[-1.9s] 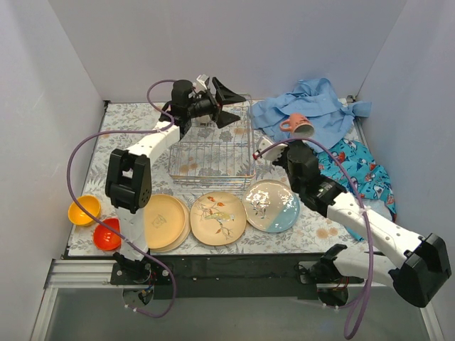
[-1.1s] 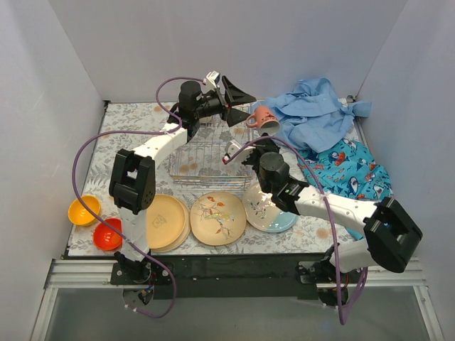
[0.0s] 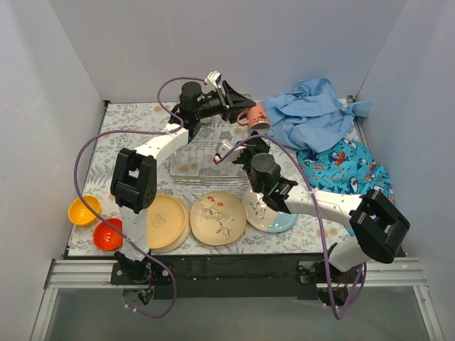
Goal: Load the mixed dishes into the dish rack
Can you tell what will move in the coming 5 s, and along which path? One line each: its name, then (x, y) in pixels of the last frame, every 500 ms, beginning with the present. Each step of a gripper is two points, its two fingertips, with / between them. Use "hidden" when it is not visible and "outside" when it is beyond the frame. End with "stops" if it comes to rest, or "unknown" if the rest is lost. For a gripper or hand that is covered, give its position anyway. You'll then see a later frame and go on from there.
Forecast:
pink mug: (256, 117) (257, 117) (255, 106) (247, 96) (234, 91) (232, 97) (230, 104) (228, 109) stops
robot's left gripper: (254, 112)/(256, 104) (255, 112)/(258, 104) (253, 95)/(257, 92) (242, 81)/(250, 84) (228, 82)/(238, 85) (226, 94)/(236, 97) (223, 98)/(234, 102) (218, 88)/(238, 95) (200, 52)/(227, 60) (146, 134)/(172, 141) (94, 173)/(113, 172)
robot's right gripper: (253, 132)/(253, 132) (252, 134)/(253, 132) (256, 161)/(263, 142) (267, 170)/(276, 151) (272, 173)/(280, 154) (273, 174)/(281, 155) (273, 176)/(280, 157) (272, 174)/(280, 155) (288, 164)/(304, 147) (277, 184)/(292, 167) (272, 187)/(285, 171)

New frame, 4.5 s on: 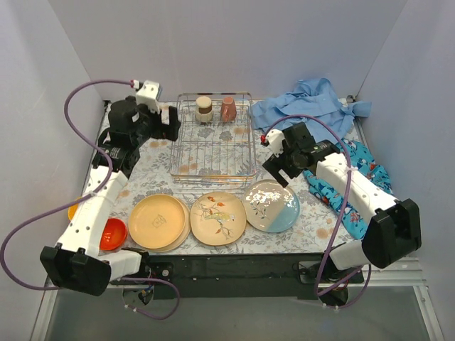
yellow bowl: (84, 210) hidden hidden (84, 210) (81, 192) (160, 126) (213, 125) (237, 135) (238, 141) (237, 150) (233, 151)
robot's left gripper: (153, 114)/(181, 121) (95, 166)/(117, 165) (95, 199)/(109, 199) (95, 212)/(106, 212) (96, 202)/(98, 202) (168, 119)/(169, 119) (216, 131)/(216, 131) (232, 133)/(232, 133) (234, 137)/(235, 136) (235, 145)/(235, 144) (225, 149)/(229, 144)
robot's right gripper: (279, 181)/(294, 164) (273, 186)/(286, 169) (273, 188)/(283, 171) (274, 190)/(284, 174) (273, 190)/(283, 174) (284, 186)/(297, 171) (301, 184)/(316, 170) stops

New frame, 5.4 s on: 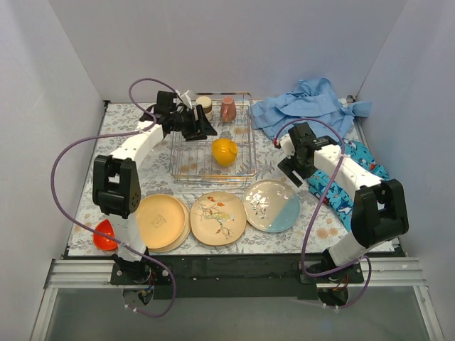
yellow bowl: (225, 152) (214, 156) (213, 156) (213, 156) (213, 156) (213, 156) (213, 156) (207, 156) (203, 154) stops
red-orange bowl: (109, 234) (109, 234) (109, 234) (109, 234) hidden (99, 153) (109, 137) (117, 126) (125, 119) (187, 131) (241, 145)
robot's left gripper: (207, 137)/(216, 133) (160, 132)/(173, 136) (102, 212)/(116, 218) (112, 238)/(123, 247) (118, 246)/(120, 247) (108, 186)/(110, 187) (121, 134)/(123, 135) (128, 134)/(130, 135) (137, 129)/(139, 129) (219, 140)/(220, 140) (242, 146)/(243, 146)
robot's right gripper: (299, 183)/(314, 169) (295, 181)/(310, 167) (287, 177)/(301, 163) (286, 174)/(299, 161) (287, 173)/(301, 160) (275, 128)/(275, 128) (240, 154)/(240, 154) (220, 162)/(220, 162) (214, 155)/(214, 155) (274, 134)/(274, 134) (293, 156)/(313, 142)

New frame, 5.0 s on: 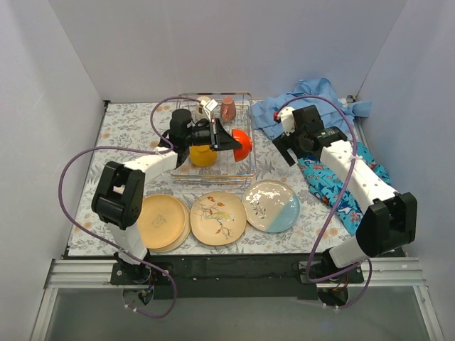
red-orange bowl: (241, 145) (243, 153) (240, 160) (228, 163) (225, 164) stops
cream and blue plate: (271, 206) (271, 206) (271, 206) (271, 206) (271, 206) (271, 206) (270, 207) (277, 207) (283, 205) (286, 202) (289, 203)
robot's left gripper: (241, 146)/(242, 145) (243, 153)/(243, 153) (239, 163)/(240, 162) (218, 153)/(224, 154) (200, 139)/(209, 144) (194, 150)/(203, 156) (208, 128)/(215, 136) (254, 137)/(259, 145) (275, 154)/(277, 160) (283, 166)/(284, 172) (287, 182)/(288, 183)
robot's right gripper: (290, 157)/(309, 143) (297, 156)/(317, 142) (295, 158)/(314, 144) (290, 152)/(309, 139) (285, 167)/(300, 155) (287, 189)/(297, 181) (289, 194)/(292, 192) (297, 188)/(297, 188) (301, 179)/(301, 179) (303, 177)/(303, 177) (305, 177)/(305, 177)

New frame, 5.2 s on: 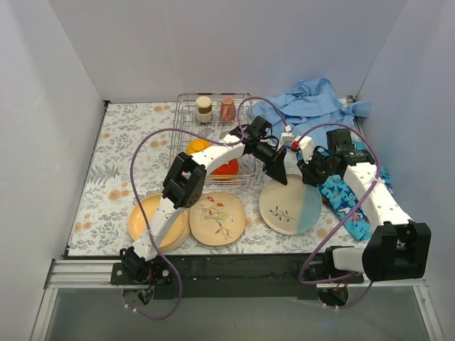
yellow bowl: (200, 152) (200, 152) (200, 152) (200, 152) (200, 152) (200, 152) (206, 151) (209, 151) stops
red-orange bowl: (225, 164) (225, 164) (225, 164) (225, 164) (225, 164) (226, 164) (233, 161) (236, 160) stops
cream and blue plate: (290, 204) (291, 206) (307, 166) (276, 127) (261, 98) (255, 103) hidden hidden (252, 109) stops
wire dish rack: (213, 139) (213, 139) (213, 139) (213, 139) (213, 139) (214, 139) (221, 138) (223, 137) stops
robot's left gripper: (287, 183)/(287, 184) (289, 183)/(289, 185) (284, 122)/(295, 135) (167, 90)/(169, 90) (165, 146)/(166, 146) (168, 155)/(170, 155) (179, 160)/(181, 160) (172, 165)/(185, 166) (166, 158)/(182, 160) (185, 167)/(198, 176) (189, 189)/(197, 196)
robot's right gripper: (303, 181)/(306, 177) (305, 189)/(305, 189) (323, 152)/(324, 151) (291, 116)/(292, 115) (271, 94)/(272, 93) (264, 94)/(266, 94) (263, 95)/(264, 95) (260, 100)/(261, 99) (253, 105)/(265, 102) (268, 127)/(284, 120) (253, 188)/(261, 180)

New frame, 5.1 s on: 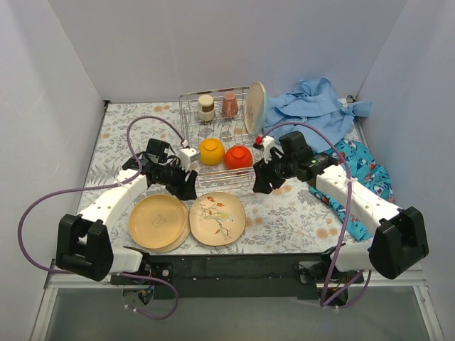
beige plate with bird pattern: (218, 218) (219, 221) (220, 224) (220, 226) (218, 225) (219, 224) (219, 224) (219, 224) (220, 225) (222, 227) (224, 222)
robot's left gripper: (189, 190)/(197, 197) (191, 199)/(198, 205) (194, 207)/(197, 209) (201, 205)/(202, 205) (208, 194)/(209, 195) (211, 191)/(212, 192) (202, 194)/(208, 201) (201, 199)/(206, 205) (195, 209)/(201, 215) (205, 213)/(206, 214) (211, 198)/(211, 199)
robot's right gripper: (253, 189)/(261, 181) (252, 185)/(259, 177) (252, 187)/(259, 178) (257, 201)/(263, 190) (245, 206)/(249, 197) (234, 211)/(238, 203) (235, 206)/(238, 197) (239, 210)/(243, 201) (240, 209)/(244, 199) (244, 216)/(248, 206) (240, 215)/(244, 206)

